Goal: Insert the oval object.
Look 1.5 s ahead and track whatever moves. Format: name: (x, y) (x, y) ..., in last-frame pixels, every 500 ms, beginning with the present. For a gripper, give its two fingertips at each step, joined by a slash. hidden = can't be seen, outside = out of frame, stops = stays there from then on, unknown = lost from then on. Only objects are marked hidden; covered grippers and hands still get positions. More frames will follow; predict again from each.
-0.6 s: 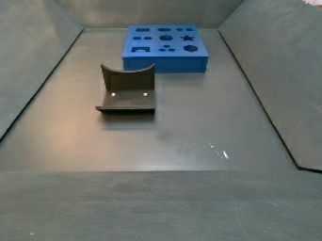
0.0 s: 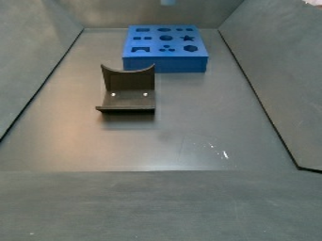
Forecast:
gray-blue oval peg: (168, 1) (164, 9) (164, 13) (164, 20)
robot gripper: outside (154, 5)/(171, 5) (155, 8)/(172, 8) (155, 16)/(171, 16)

